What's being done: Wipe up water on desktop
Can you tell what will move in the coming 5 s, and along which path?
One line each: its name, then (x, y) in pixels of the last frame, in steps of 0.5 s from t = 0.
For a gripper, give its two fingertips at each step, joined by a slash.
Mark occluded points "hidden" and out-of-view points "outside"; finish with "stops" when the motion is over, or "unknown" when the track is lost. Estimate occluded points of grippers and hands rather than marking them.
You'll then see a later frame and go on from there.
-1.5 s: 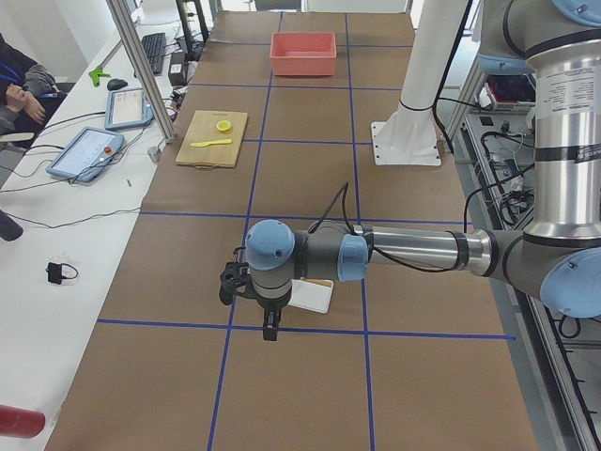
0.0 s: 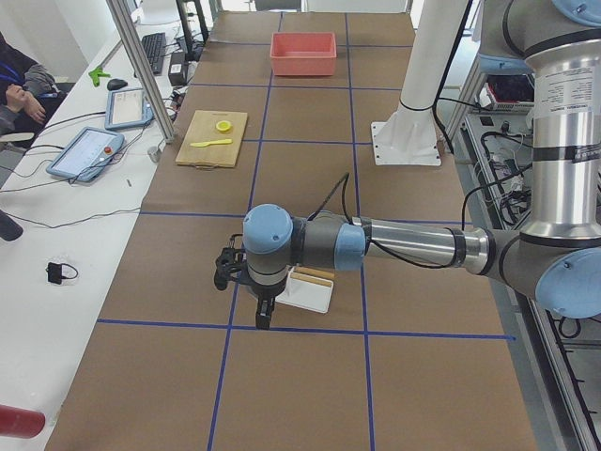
robot's left gripper: (265, 322)/(272, 287) (252, 310)/(261, 276) (230, 311)/(246, 279) (219, 298)/(238, 268) (232, 285)/(245, 256) (251, 280)/(260, 253) (254, 281)/(260, 261) (255, 275)/(258, 265) (255, 275)/(259, 262) stops

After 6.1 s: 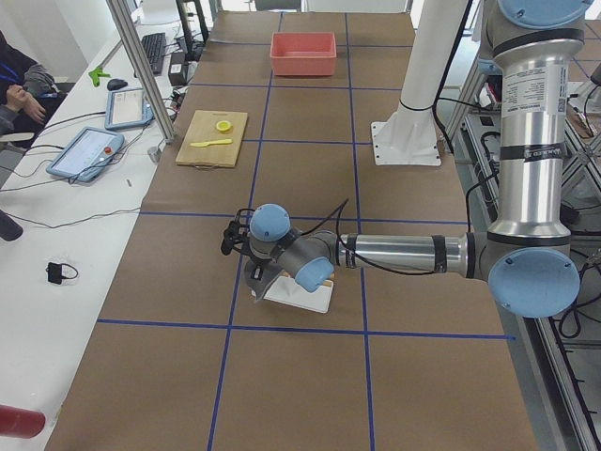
grey cloth: (263, 277) (258, 259) (253, 240) (248, 221) (242, 202) (239, 182) (243, 158) (248, 134) (252, 116) (256, 105) (261, 93)
robot's left gripper: (260, 266)/(260, 266) (260, 256)/(261, 255) (251, 239)/(252, 238) (244, 214)/(244, 213) (239, 194)/(239, 193) (239, 177)/(239, 176) (238, 151)/(238, 150) (244, 126)/(243, 125) (249, 101)/(248, 100) (248, 82)/(247, 82) (254, 78)/(253, 78)
robot's right gripper: (299, 1)/outside (298, 0)/outside outside outside (287, 8)/(281, 2) (279, 21)/(274, 15) (274, 42)/(271, 36) (272, 65)/(270, 59) (272, 85)/(270, 77) (275, 97)/(274, 87) (275, 99)/(273, 89)

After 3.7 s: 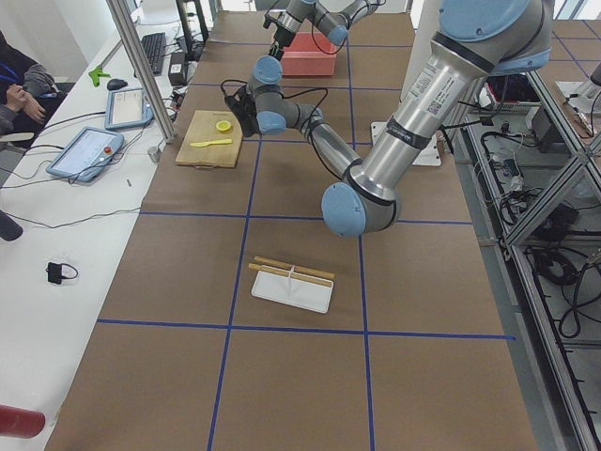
grey cloth: (250, 122) (254, 111) (258, 99) (263, 88) (265, 91) (267, 94) (268, 97) (271, 101) (273, 104) stops
robot's left gripper: (247, 115)/(247, 114) (248, 91)/(248, 90) (249, 78)/(248, 78) (257, 77)/(257, 77) (263, 81)/(262, 81) (265, 83)/(264, 83) (263, 86)/(263, 85) (261, 91)/(260, 91) (260, 94)/(260, 94) (262, 101)/(257, 95) (257, 117)/(244, 95)
robot's right gripper: (270, 75)/(268, 68) (275, 91)/(273, 83) (275, 99)/(273, 89) (274, 99)/(273, 89) (272, 97)/(271, 94) (271, 95)/(271, 95) stops

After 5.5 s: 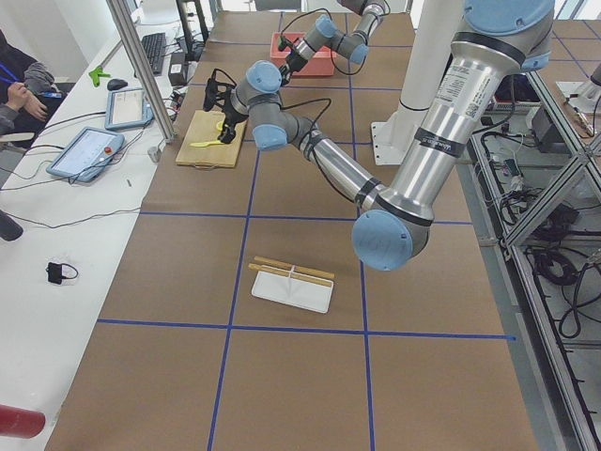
grey cloth: (275, 106) (275, 106) (275, 105) (276, 106) (277, 106) (278, 99) (279, 92) (280, 92) (281, 109) (289, 109) (301, 103)
robot's left gripper: (220, 139)/(224, 114) (196, 181)/(213, 164) (188, 237)/(211, 219) (200, 293)/(219, 265) (233, 325)/(245, 290) (238, 326)/(249, 291) (238, 326)/(249, 291) (238, 326)/(249, 291) (238, 325)/(249, 290) (237, 322)/(248, 288) (235, 320)/(247, 286)
robot's right gripper: (272, 92)/(272, 92) (272, 92)/(272, 92) (272, 92)/(272, 92) (272, 90)/(272, 90) (276, 89)/(276, 89) (283, 84)/(283, 84) (283, 66)/(283, 66) (276, 87)/(276, 87) (285, 111)/(285, 110) (289, 115)/(289, 115) (309, 98)/(309, 97)

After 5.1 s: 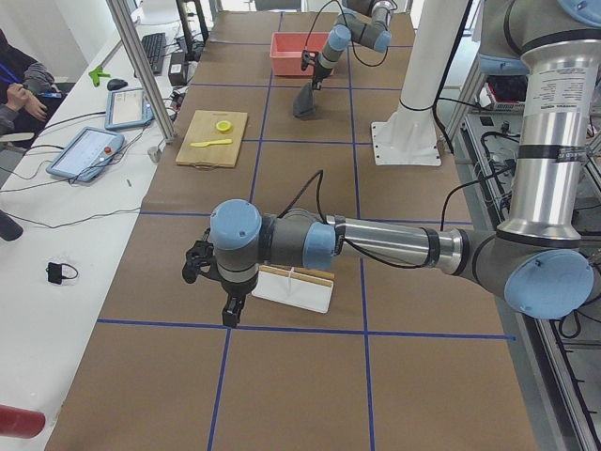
grey cloth: (303, 101) (314, 90) (317, 100) (311, 112) (300, 103) (291, 78) (285, 46) (290, 27) (294, 29) (294, 41) (293, 53)
robot's left gripper: (235, 320)/(247, 285) (235, 319)/(247, 285) (236, 321)/(247, 286) (236, 321)/(248, 287) (237, 322)/(248, 288) (243, 326)/(252, 291) (251, 325)/(258, 290) (253, 327)/(260, 292) stops
robot's right gripper: (313, 92)/(313, 92) (325, 77)/(325, 76) (324, 93)/(324, 93) (315, 114)/(315, 114) (302, 96)/(302, 96) (289, 63)/(290, 63) (283, 30)/(283, 30) (290, 9)/(290, 9) (302, 9)/(302, 9) (303, 12)/(300, 7) (306, 12)/(302, 2)

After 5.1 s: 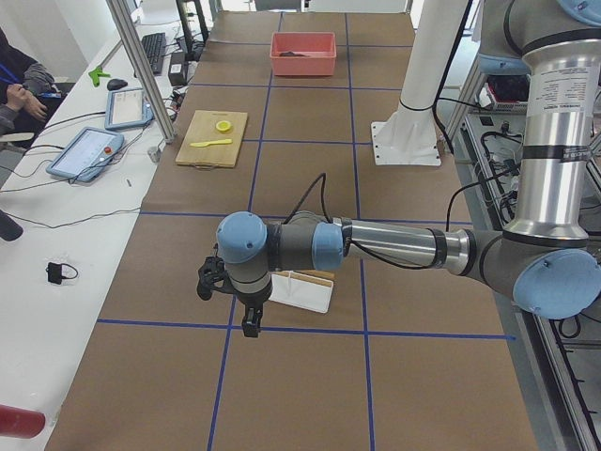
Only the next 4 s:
robot's left gripper: (256, 329)/(263, 294) (257, 330)/(264, 295) (258, 332)/(265, 296) (259, 333)/(265, 297) (261, 334)/(267, 298) (264, 336)/(270, 300) stops
robot's right gripper: (308, 12)/(305, 2) (323, 8)/(321, 0) stops

